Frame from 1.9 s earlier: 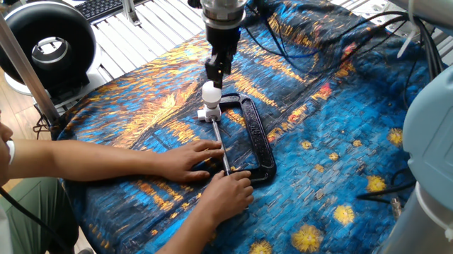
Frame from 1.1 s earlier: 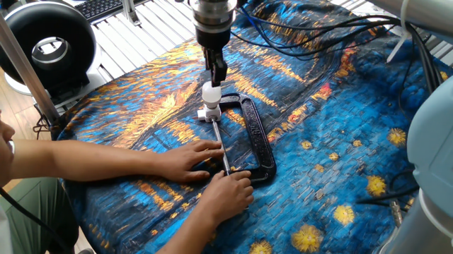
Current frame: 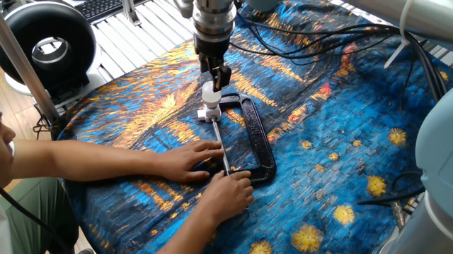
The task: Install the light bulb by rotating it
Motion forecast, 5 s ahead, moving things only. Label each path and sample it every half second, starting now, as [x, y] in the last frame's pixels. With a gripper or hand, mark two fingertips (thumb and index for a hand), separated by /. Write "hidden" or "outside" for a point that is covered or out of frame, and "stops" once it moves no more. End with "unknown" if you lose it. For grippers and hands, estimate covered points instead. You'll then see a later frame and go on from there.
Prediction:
white bulb socket: [210, 114] [210, 113] [210, 112] [210, 112] [210, 112] [210, 112] [210, 112] [210, 112] [210, 110] [212, 108] [215, 104]
black C-clamp: [243, 144] [243, 143] [243, 143] [243, 143] [243, 143] [243, 143] [243, 143] [242, 143] [240, 141] [237, 141] [232, 142]
hand on the left: [209, 174]/[223, 152] [209, 174]/[223, 151] [209, 174]/[222, 150] [209, 174]/[222, 150] [209, 174]/[222, 150] [209, 174]/[222, 150] [209, 173]/[222, 150] [209, 173]/[222, 150] [209, 172]/[221, 149] [206, 169]/[220, 146] [201, 165]/[219, 143]
hand on the right: [222, 171]/[250, 173] [222, 170]/[249, 172] [221, 169]/[248, 171] [221, 169]/[248, 171] [221, 169]/[248, 171] [221, 169]/[248, 171] [221, 169]/[248, 171] [220, 169]/[248, 171] [218, 168]/[245, 170] [213, 166]/[240, 169] [205, 164]/[233, 167]
gripper: [217, 91]/[206, 73] [217, 94]/[206, 76] [217, 96]/[206, 78] [216, 99]/[205, 81] [215, 99]/[206, 83] [214, 98]/[208, 86] [212, 94]/[209, 88] stops

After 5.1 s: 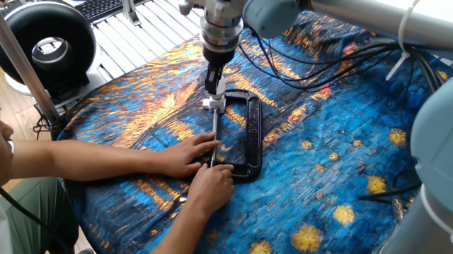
hand on the left: [201, 165]/[219, 143] [201, 166]/[219, 144] [201, 167]/[220, 144] [201, 167]/[220, 145] [201, 167]/[220, 145] [201, 167]/[220, 145] [203, 144]/[212, 123] [212, 109]/[208, 92] [212, 107]/[208, 88] [205, 129]/[206, 106] [201, 149]/[210, 128]
gripper: [212, 88]/[212, 87] [215, 86]/[215, 86] [211, 89]/[220, 79] [214, 94]/[224, 80] [219, 93]/[226, 77] [223, 89]/[224, 72] [222, 86]/[217, 68] [222, 85]/[214, 67] [222, 86]/[214, 68] stops

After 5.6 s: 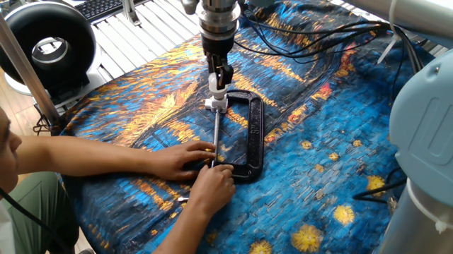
gripper: [221, 89]/[213, 74] [220, 90]/[214, 76] [220, 89]/[215, 78] [219, 88]/[216, 78] [220, 87]/[217, 78] [219, 84]/[218, 77] [218, 85]/[219, 79] [218, 82]/[220, 78] [217, 84]/[221, 80] [216, 89]/[232, 76] [224, 90]/[235, 77]

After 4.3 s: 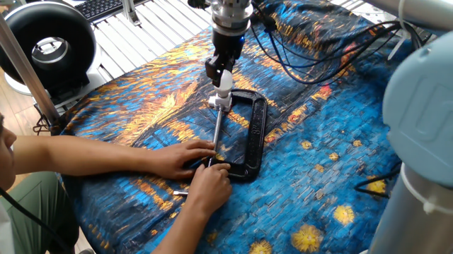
gripper: [215, 86]/[228, 75] [220, 91]/[233, 78] [226, 89]/[236, 75] [228, 87]/[232, 70] [230, 84]/[227, 65] [231, 85]/[223, 66] [231, 89]/[221, 70] [229, 90]/[220, 74] [228, 90]/[221, 77] stops

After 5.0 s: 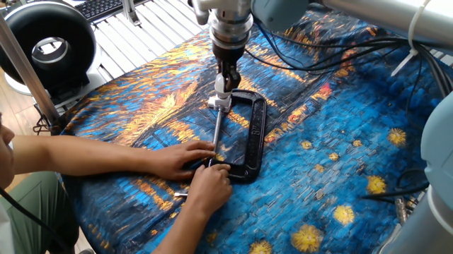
hand on the left: [195, 174]/[215, 154] [195, 174]/[215, 154] [194, 173]/[215, 152] [194, 172]/[215, 151] [194, 171]/[214, 150] [178, 169]/[200, 147] [149, 165]/[172, 143] outside outside outside outside
hand on the right: [203, 166]/[230, 167] [203, 166]/[230, 167] [203, 165]/[229, 166] [202, 164]/[228, 165] [202, 162]/[228, 163] [182, 167]/[207, 168] [138, 188]/[163, 185] outside outside outside outside
gripper: [225, 89]/[222, 78] [221, 87]/[221, 78] [218, 84]/[220, 75] [218, 82]/[222, 74] [215, 85]/[222, 74] [221, 90]/[232, 73] [223, 87]/[233, 72] [228, 73]/[233, 57] [226, 69]/[223, 52] [227, 74]/[220, 57] [227, 80]/[218, 63]

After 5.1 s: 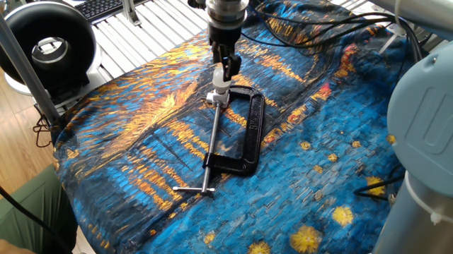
gripper: [227, 81]/[218, 64] [227, 83]/[218, 67] [227, 84]/[219, 70] [226, 84]/[221, 73] [223, 84]/[220, 74] [220, 83]/[220, 74] [220, 81]/[222, 74] [218, 82]/[226, 69] [223, 84]/[232, 69] [226, 81]/[231, 65] [227, 77]/[226, 59]

